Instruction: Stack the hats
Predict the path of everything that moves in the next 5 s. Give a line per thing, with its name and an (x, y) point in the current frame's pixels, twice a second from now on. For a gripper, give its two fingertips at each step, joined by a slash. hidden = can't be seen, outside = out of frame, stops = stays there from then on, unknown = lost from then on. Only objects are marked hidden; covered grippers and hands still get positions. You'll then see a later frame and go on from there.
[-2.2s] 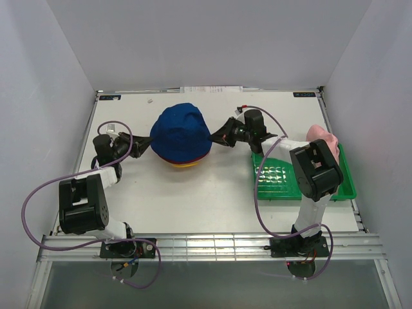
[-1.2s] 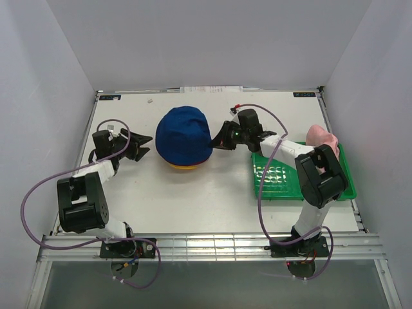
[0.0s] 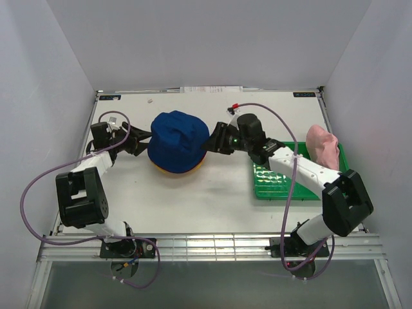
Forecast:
robot's left gripper: (150, 143)/(153, 134) (152, 138)/(154, 133) (150, 144)/(154, 133) (144, 149)/(148, 137) (149, 158)/(151, 146) (149, 152)/(150, 150) (149, 146)/(149, 146) (146, 147)/(147, 140) (150, 148)/(151, 141) (153, 146)/(153, 145) (154, 147)/(154, 147)
robot's right gripper: (201, 147)/(208, 148) (208, 123)/(214, 125) (203, 122)/(210, 125) (202, 124)/(208, 127) (199, 127)/(204, 130) (202, 133)/(202, 134) (207, 139)/(207, 139) stops

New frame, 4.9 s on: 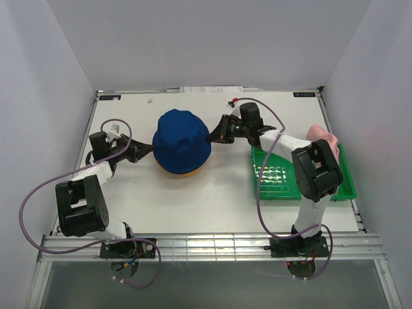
robot's left gripper: (153, 147)/(153, 147) (154, 147)/(154, 147) (154, 149)/(154, 149) (155, 150)/(155, 150) (155, 150)/(155, 150) (147, 152)/(151, 145) (137, 136)/(144, 127) (131, 121)/(139, 113) (136, 123)/(145, 115) (139, 125)/(148, 117) (140, 126)/(148, 118)
robot's right gripper: (207, 139)/(207, 139) (207, 143)/(207, 143) (207, 143)/(207, 143) (207, 142)/(207, 142) (208, 142)/(208, 142) (211, 148)/(213, 149) (218, 136)/(225, 137) (287, 133)/(309, 138) (309, 143)/(333, 149) (324, 146)/(346, 156) (315, 152)/(318, 153)

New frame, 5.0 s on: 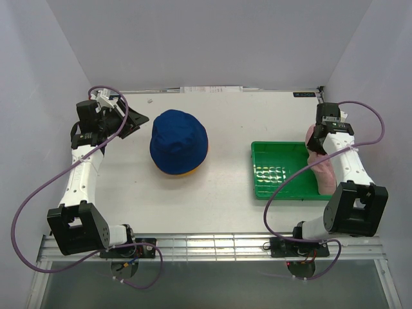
pink bucket hat: (324, 158) (286, 119) (237, 102) (216, 100) (211, 102) (210, 105) (192, 111) (183, 111) (181, 116) (174, 121) (171, 128)
robot's left gripper: (140, 126)/(148, 118) (144, 121)/(152, 115) (164, 116)/(169, 111) (189, 113)/(194, 108) (195, 106)/(197, 103) (194, 104)/(194, 104) (173, 111)/(173, 111) (164, 112)/(164, 112) (165, 128)/(165, 128) (152, 127)/(152, 127) (146, 136)/(146, 136)
robot's right gripper: (315, 152)/(318, 153) (288, 116)/(288, 116) (241, 95)/(241, 95) (218, 92)/(218, 92) (216, 90)/(216, 90) (215, 93)/(215, 93) (199, 107)/(199, 107) (196, 104)/(196, 104) (192, 105)/(192, 105) (187, 111)/(188, 111) (183, 110)/(192, 110)

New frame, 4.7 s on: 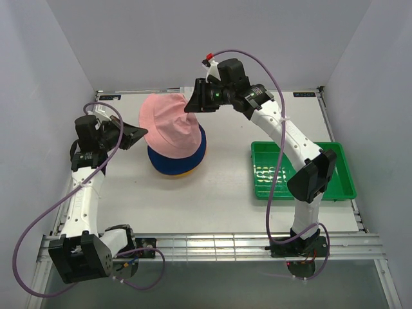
pink bucket hat: (170, 125) (172, 131) (173, 133) (173, 135) (173, 136) (174, 136) (174, 137) (173, 137) (175, 141) (176, 142) (172, 142)
robot's left gripper: (146, 130)/(146, 130) (146, 139)/(146, 139) (147, 144)/(147, 144) (148, 147)/(148, 147) (148, 149)/(148, 149) (148, 150)/(148, 150) (149, 151)/(149, 151) (149, 152)/(149, 152) (149, 152)/(149, 152) (150, 155)/(150, 155) (150, 155)/(150, 155)
robot's right gripper: (185, 110)/(190, 110) (186, 115)/(197, 115) (205, 123)/(214, 126) (202, 128)/(209, 133) (201, 130)/(207, 136) (201, 130)/(204, 136) (201, 130)/(203, 134) (202, 134)/(202, 134) (204, 140)/(204, 140) (205, 141)/(205, 141) (207, 144)/(207, 144)

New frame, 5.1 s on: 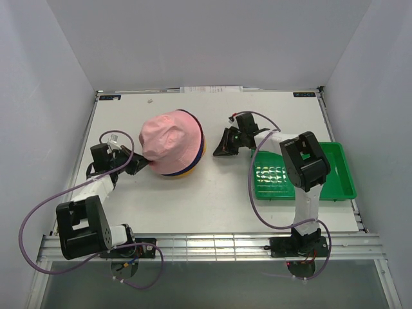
blue bucket hat: (174, 143) (163, 140) (171, 140) (174, 142) (180, 142) (178, 140) (176, 139) stops
pink bucket hat: (171, 142) (157, 138) (170, 137) (172, 139) (179, 140) (177, 138) (175, 137) stops
yellow hat: (177, 146) (167, 142) (172, 143) (175, 144) (180, 145) (178, 144) (177, 142) stops
robot's left gripper: (150, 159)/(150, 159) (146, 158)/(146, 158) (145, 147)/(145, 147) (150, 154)/(150, 154) (163, 163)/(166, 160) (157, 160)/(165, 152) (142, 151)/(151, 142) (137, 141)/(146, 131) (144, 138)/(150, 131) (148, 138)/(148, 138) (139, 137)/(144, 132)
robot's right gripper: (213, 154)/(213, 154) (217, 158)/(217, 158) (217, 155)/(217, 155) (212, 141)/(214, 142) (199, 127)/(203, 128) (193, 122)/(197, 124) (191, 118)/(195, 119) (189, 116)/(192, 118) (183, 114)/(187, 115) stops

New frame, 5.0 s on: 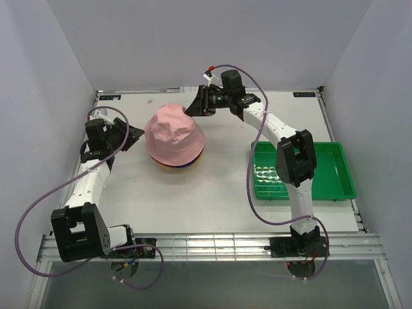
robot's left gripper: (138, 137)/(143, 131) (143, 131)/(147, 125) (144, 134)/(148, 127) (146, 134)/(150, 128) (147, 135)/(150, 130) (148, 135)/(148, 134) (148, 138)/(148, 137) stops
robot's right gripper: (185, 114)/(188, 115) (184, 114)/(188, 115) (184, 114)/(187, 115) (184, 114)/(188, 115) (184, 114)/(188, 115) (185, 115)/(188, 116) (202, 118)/(207, 120) (209, 137)/(215, 141) (203, 132)/(208, 137) (200, 132)/(204, 138) (198, 133)/(201, 139)

